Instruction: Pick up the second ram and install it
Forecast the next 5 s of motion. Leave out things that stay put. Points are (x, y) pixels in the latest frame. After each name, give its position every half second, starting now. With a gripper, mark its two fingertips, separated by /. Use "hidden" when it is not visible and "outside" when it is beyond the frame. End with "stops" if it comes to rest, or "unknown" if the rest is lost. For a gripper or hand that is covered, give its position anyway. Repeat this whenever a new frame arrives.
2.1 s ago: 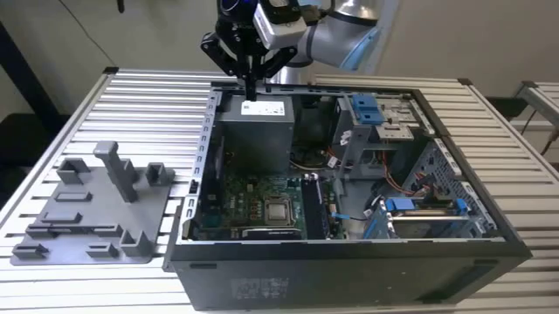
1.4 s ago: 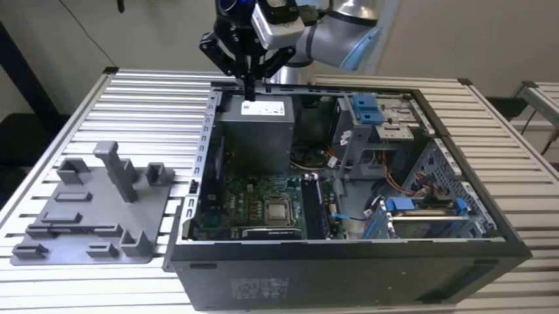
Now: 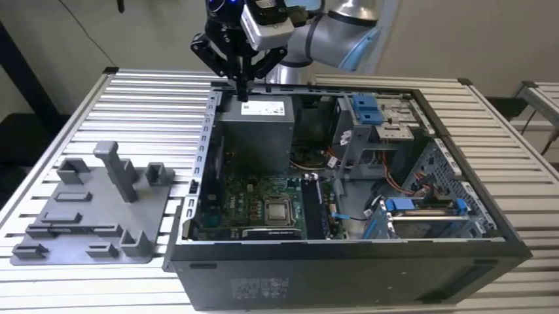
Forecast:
gripper: (244, 98)/(243, 98) (238, 99)/(238, 98) (233, 99)/(233, 99) (231, 99)/(230, 99) (228, 99)/(228, 99) (226, 100)/(226, 100) (224, 100)/(224, 100) (222, 100)/(221, 100) stops

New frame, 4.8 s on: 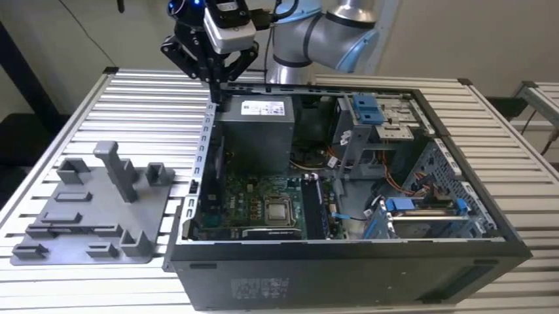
gripper: (219, 100)/(219, 100) (216, 100)/(216, 100) (213, 100)/(212, 100) (209, 100)/(208, 100) (204, 100)/(204, 100) (200, 100)/(199, 100) (195, 100)/(194, 100) (189, 100)/(189, 100) (182, 100)/(182, 100) (173, 100)/(172, 100) (161, 100)/(161, 100)

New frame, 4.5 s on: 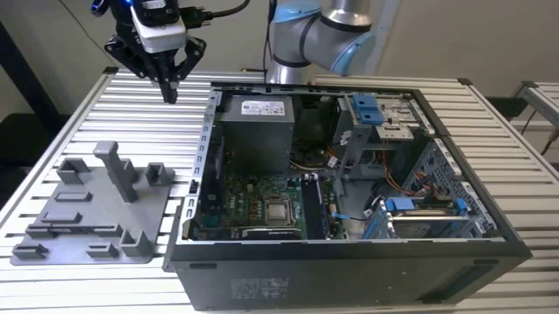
gripper: (173, 100)/(172, 100) (161, 100)/(161, 100) (149, 100)/(149, 100) (138, 100)/(138, 100) (127, 101)/(127, 100) (116, 101)/(116, 101) (104, 101)/(104, 101) (91, 101)/(91, 101) (78, 101)/(78, 101) (66, 101)/(65, 101) (62, 102)/(62, 102)

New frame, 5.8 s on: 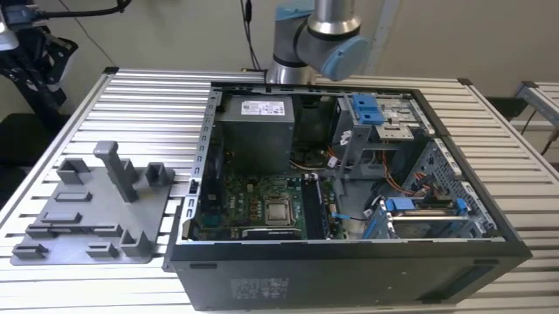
gripper: (60, 104)/(60, 104) (57, 109)/(56, 109) (51, 116)/(51, 116) (43, 126)/(43, 126) (35, 135)/(35, 135) (30, 143)/(30, 143) stops

